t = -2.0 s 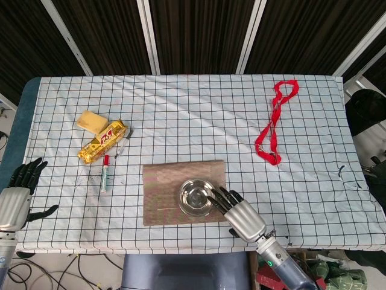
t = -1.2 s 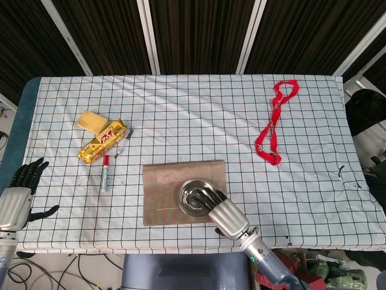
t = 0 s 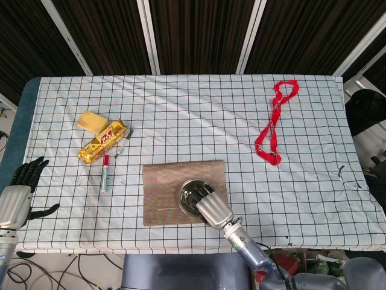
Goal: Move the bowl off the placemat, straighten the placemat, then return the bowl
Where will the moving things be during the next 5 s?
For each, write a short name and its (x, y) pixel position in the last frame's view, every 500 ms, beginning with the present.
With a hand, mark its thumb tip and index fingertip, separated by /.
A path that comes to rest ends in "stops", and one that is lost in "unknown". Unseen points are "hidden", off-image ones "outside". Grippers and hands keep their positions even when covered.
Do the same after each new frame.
steel bowl: (197, 198) (208, 190) (238, 177) (262, 181) stops
right robot hand: (202, 217)/(191, 201) (214, 209)/(207, 195) (244, 197)/(238, 181) (264, 202)/(258, 181) (249, 217)/(236, 190) (225, 227)/(209, 204) (224, 221)/(209, 199) (225, 219)/(211, 196) (223, 220)/(209, 198) (222, 219)/(209, 198) (220, 218)/(209, 198)

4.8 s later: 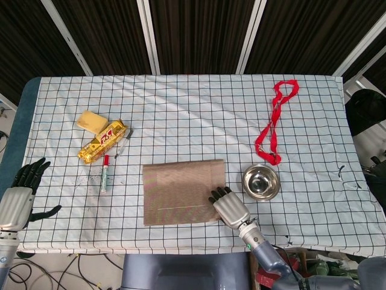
brown woven placemat: (186, 193) (184, 191) (183, 190) (183, 190) (183, 190) (183, 190) (183, 191) (183, 191) (182, 186) (180, 178) (178, 171)
right robot hand: (221, 219)/(209, 199) (219, 216)/(209, 198) (219, 214)/(209, 197) (221, 211)/(211, 195) (218, 210)/(211, 198) (217, 208)/(213, 197) (213, 207)/(208, 197) (204, 191)/(202, 182) (196, 157)/(196, 149) (194, 129)/(195, 122) (195, 117)/(198, 102)

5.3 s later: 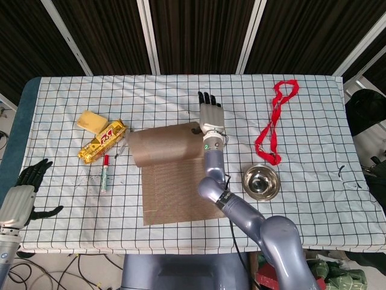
left robot hand: (63, 207)/(52, 162) (63, 207)/(53, 163) (65, 210)/(57, 166) (67, 210)/(63, 167) (94, 211)/(102, 173) (129, 216)/(145, 186) (138, 222)/(156, 194) (140, 224)/(159, 196) (144, 223)/(162, 199) (150, 221)/(163, 203) (153, 222)/(166, 205)
right robot hand: (192, 130)/(200, 92) (188, 133)/(193, 92) (242, 157)/(244, 113) (302, 196)/(310, 153) (308, 193)/(317, 152) (306, 193)/(315, 152) stops

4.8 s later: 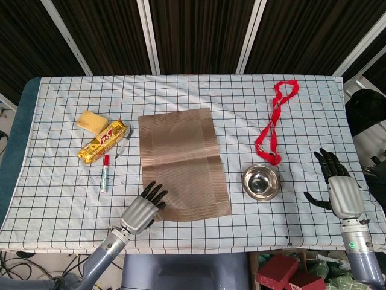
brown woven placemat: (183, 167) (183, 167) (183, 167) (184, 169) (184, 178) (183, 192) (171, 195) (159, 184) (159, 172) (156, 165) (147, 166)
left robot hand: (154, 221)/(165, 205) (154, 223)/(167, 205) (159, 221)/(168, 208) (161, 223)/(169, 211) (168, 235)/(179, 222) (164, 250)/(176, 238) (133, 241)/(144, 229) (110, 206)/(118, 194) (113, 178)/(121, 166) (110, 155)/(116, 143) (91, 153)/(98, 131)
right robot hand: (304, 193)/(314, 152) (304, 193)/(314, 152) (303, 193)/(314, 152) (303, 193)/(313, 153) (304, 193)/(314, 153) (304, 193)/(314, 153) (304, 194)/(313, 154) (302, 195)/(311, 155) (302, 195)/(310, 155) stops

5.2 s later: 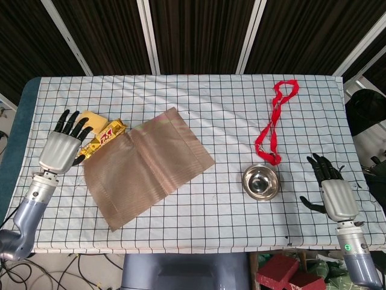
left robot hand: (84, 156)/(92, 128) (70, 180)/(63, 142) (55, 191)/(36, 150) (56, 190)/(35, 149) (59, 188)/(40, 147) (57, 187)/(37, 146) stops
right robot hand: (300, 197)/(307, 157) (300, 195)/(306, 153) (280, 185)/(278, 145) (245, 174)/(230, 139) (225, 170)/(208, 141) (212, 171)/(197, 143) (206, 173)/(191, 146) (204, 173)/(187, 147) (205, 172)/(191, 148) (208, 171)/(193, 148) (209, 170)/(193, 147)

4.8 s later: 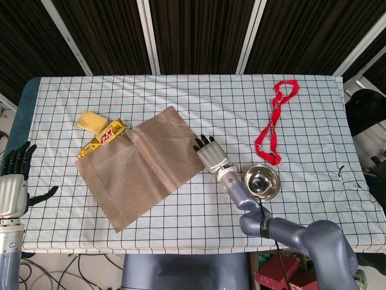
brown woven placemat: (145, 168) (145, 168) (145, 168) (145, 168) (145, 168) (145, 168) (145, 168) (146, 169) (151, 174) (161, 183) (167, 188)
left robot hand: (58, 187)/(36, 145) (58, 187)/(37, 145) (59, 187)/(37, 145) (59, 187)/(37, 144) (60, 187)/(38, 145) (60, 187)/(38, 145) (61, 187)/(39, 145) (62, 187)/(40, 146) (62, 188)/(42, 147) (64, 190)/(45, 148) (64, 192)/(45, 149)
right robot hand: (209, 170)/(194, 146) (208, 169)/(193, 148) (206, 169)/(191, 148) (204, 169)/(189, 147) (200, 172)/(185, 152) (196, 174)/(183, 156) (195, 173)/(185, 157) (194, 172)/(186, 160) (198, 180)/(192, 169) (210, 191)/(206, 180) (211, 204)/(209, 193)

